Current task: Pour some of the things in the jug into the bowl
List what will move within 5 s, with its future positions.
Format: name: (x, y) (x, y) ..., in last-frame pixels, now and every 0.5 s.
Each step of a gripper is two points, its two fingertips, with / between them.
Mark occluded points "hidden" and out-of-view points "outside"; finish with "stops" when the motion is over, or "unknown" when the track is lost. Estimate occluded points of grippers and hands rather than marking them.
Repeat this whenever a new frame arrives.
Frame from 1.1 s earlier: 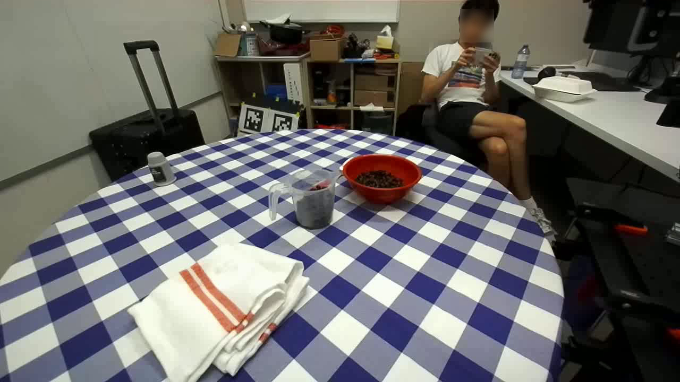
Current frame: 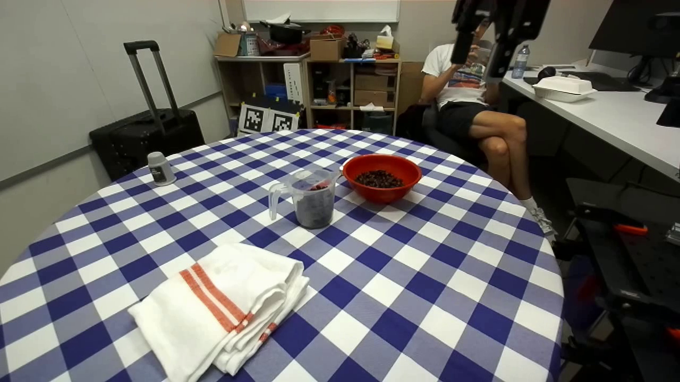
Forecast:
clear plastic measuring jug: (311, 197) (311, 197) (311, 197) (311, 197) (311, 197) (312, 196) (315, 188) (336, 164) (363, 133) (379, 122) (363, 121)
gripper: (456, 64)/(487, 81) (374, 106)/(401, 129) (317, 129)/(341, 155) (287, 153)/(306, 179) (269, 177)/(286, 202) (270, 192)/(279, 205) (277, 191)/(283, 197) (301, 163)/(310, 164) (332, 115)/(341, 113) (356, 101)/(368, 95) (348, 102)/(360, 96)

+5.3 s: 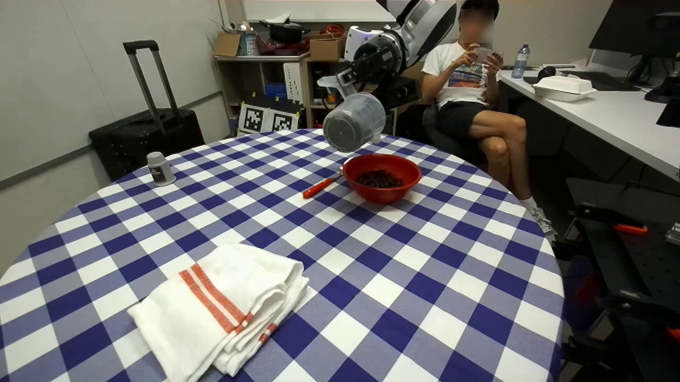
clear plastic measuring jug: (353, 120) (348, 108) (348, 93) (351, 96) (349, 131) (346, 153) (339, 162) (335, 170) (341, 184) (347, 201) (348, 201)
gripper: (332, 93)/(343, 87) (332, 80)/(343, 75) (337, 62)/(349, 58) (339, 63)/(350, 58) (332, 103)/(342, 99) (323, 136)/(332, 134) (306, 144)/(312, 144) (300, 159)/(305, 162) (301, 178)/(305, 183) (306, 198)/(310, 206) (307, 201)/(315, 216)

